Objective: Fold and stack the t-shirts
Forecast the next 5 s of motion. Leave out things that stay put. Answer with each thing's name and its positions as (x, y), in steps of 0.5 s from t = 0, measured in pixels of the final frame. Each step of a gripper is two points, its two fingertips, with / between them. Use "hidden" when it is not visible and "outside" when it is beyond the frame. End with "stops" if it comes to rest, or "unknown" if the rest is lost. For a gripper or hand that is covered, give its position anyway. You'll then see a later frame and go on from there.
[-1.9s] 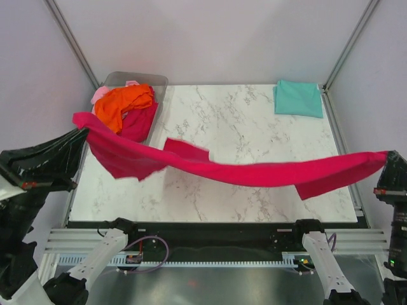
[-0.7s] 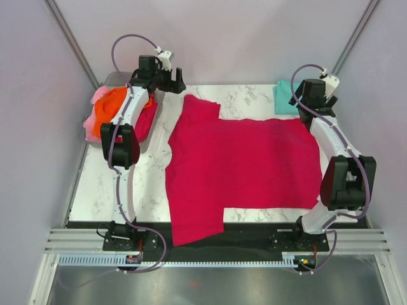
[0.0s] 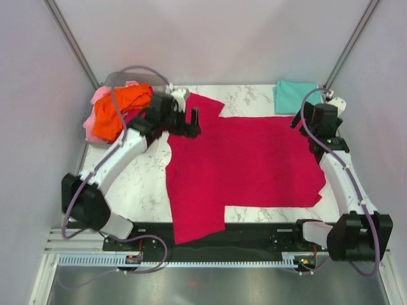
robot's left gripper: (182, 127)/(201, 131) (173, 219)/(191, 222) (167, 236)/(182, 236) (176, 238)/(176, 238) (186, 232)/(186, 232) (184, 214)/(184, 214) (184, 216)/(184, 216) (184, 216)/(184, 216) (184, 217)/(184, 217) (184, 216)/(184, 216) (183, 211)/(183, 211)
robot's right gripper: (296, 120)/(317, 130) (293, 142)/(313, 154) (288, 152)/(307, 164) (288, 154)/(308, 165) (288, 154)/(307, 166) (289, 171)/(307, 185) (319, 178)/(328, 199) (321, 193)/(324, 208) (319, 191)/(320, 199) (317, 193)/(317, 193) (327, 184)/(327, 184)

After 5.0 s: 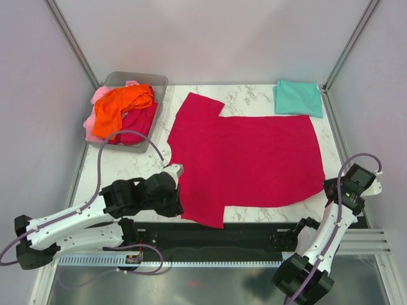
crimson t-shirt: (237, 160) (237, 158) (238, 153) (240, 147) (240, 146) (240, 145) (240, 145) (240, 145) (239, 147) (234, 157) (233, 162)
robot's left gripper: (183, 211)/(183, 211) (178, 201)/(178, 201) (176, 165)/(176, 165) (179, 139)/(179, 139) (180, 132)/(180, 132) (166, 122)/(184, 121) (157, 172)/(174, 166) (166, 172)/(180, 164) (171, 172)/(171, 172) (163, 178)/(163, 178) (157, 192)/(166, 185)
robot's right gripper: (326, 185)/(326, 185) (330, 183)/(330, 183) (323, 167)/(323, 167) (322, 154)/(322, 154) (319, 155)/(319, 155) (320, 134)/(331, 152) (309, 170)/(319, 188) (315, 170)/(321, 182) (318, 178)/(318, 178) (320, 186)/(320, 186) (317, 187)/(319, 207)

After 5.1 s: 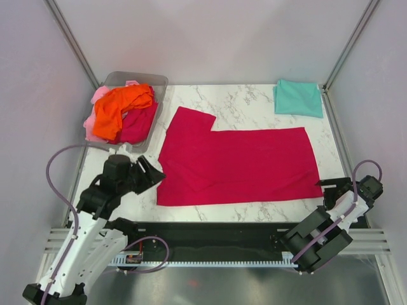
crimson t-shirt: (233, 163) (233, 163) (233, 163) (233, 163) (233, 163) (233, 163) (233, 163) (233, 163) (235, 162) (237, 168) (238, 173)
robot's left gripper: (155, 181)/(165, 175) (179, 108)/(188, 107) (175, 111)/(183, 110) (183, 110)/(183, 110) (185, 108)/(185, 108) (185, 109)/(185, 109) (186, 109)/(186, 109) (186, 111)/(186, 111) (183, 101)/(183, 101) (176, 126)/(176, 126) (171, 144)/(171, 144)
robot's right gripper: (316, 185)/(318, 205) (311, 149)/(322, 166) (297, 142)/(311, 155) (295, 144)/(310, 156) (305, 123)/(316, 133) (302, 125)/(309, 130) (304, 127)/(305, 128) (303, 129)/(303, 129) (307, 122)/(307, 122) (311, 139)/(311, 139) (313, 152)/(313, 152)

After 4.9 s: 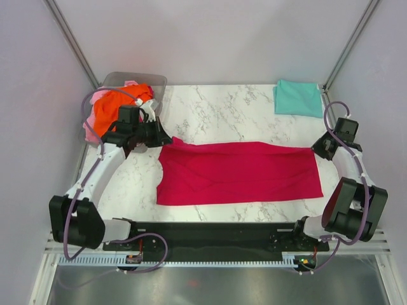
crimson t-shirt: (238, 173) (239, 175) (239, 177) (239, 177) (239, 177) (242, 166) (224, 162) (202, 169) (201, 170) (201, 170) (202, 163)
robot's left gripper: (172, 141)/(172, 141) (169, 163)/(169, 163) (165, 168)/(165, 168) (159, 178)/(168, 176) (173, 178)/(182, 175) (188, 156)/(196, 154) (201, 117)/(208, 115) (205, 111)/(210, 109) (195, 98)/(206, 95) (163, 164)/(175, 164) (159, 170)/(172, 172)
robot's right gripper: (314, 150)/(314, 150) (315, 159)/(315, 159) (316, 167)/(316, 167) (317, 166)/(323, 176) (282, 152)/(291, 158) (274, 156)/(283, 161) (234, 173)/(242, 179) (191, 197)/(201, 202) (198, 166)/(214, 167) (197, 126)/(211, 126) (197, 118)/(210, 120)

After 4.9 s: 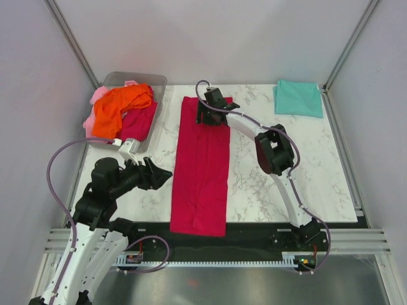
crimson t-shirt: (202, 166) (206, 148) (207, 140) (207, 140) (207, 140) (207, 140) (207, 141) (208, 143) (208, 143) stops
robot's left gripper: (159, 170)/(171, 172) (158, 170)/(171, 171) (153, 128)/(160, 132) (135, 132)/(121, 148) (130, 141)/(114, 160) (165, 151)/(173, 145) (167, 192)/(180, 185) (176, 194)/(187, 189) (181, 197)/(189, 193) (186, 199)/(186, 199) (185, 199)/(185, 199)
robot's right gripper: (197, 122)/(210, 123) (201, 101)/(213, 102) (207, 104)/(223, 104) (223, 188)/(241, 188) (218, 198)/(236, 197) (225, 197)/(232, 198) (228, 199)/(228, 199) (230, 202)/(230, 202) (231, 202)/(231, 202) (232, 203)/(232, 203) (239, 204)/(239, 204)

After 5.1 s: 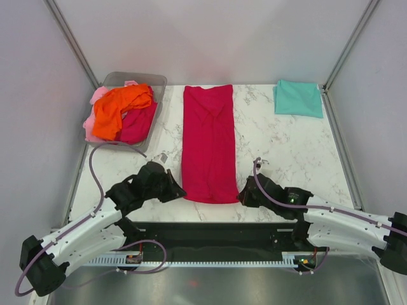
crimson t-shirt: (209, 146) (209, 127) (209, 126) (209, 124) (209, 124) (209, 124) (209, 124) (209, 128) (212, 142) (213, 149) (214, 156)
robot's left gripper: (185, 193)/(185, 193) (187, 148)/(187, 148) (187, 127)/(187, 127) (184, 120)/(190, 117) (179, 120)/(187, 115) (172, 168)/(181, 163) (176, 163)/(184, 158) (185, 158)/(185, 158) (193, 177)/(193, 177) (189, 199)/(189, 199) (190, 184)/(190, 184)
robot's right gripper: (238, 197)/(238, 197) (237, 145)/(237, 145) (235, 125)/(235, 125) (226, 115)/(238, 116) (237, 120)/(252, 123) (231, 160)/(242, 162) (230, 157)/(233, 157) (230, 156)/(230, 156) (241, 176)/(241, 176) (247, 188)/(247, 188) (249, 170)/(249, 170)

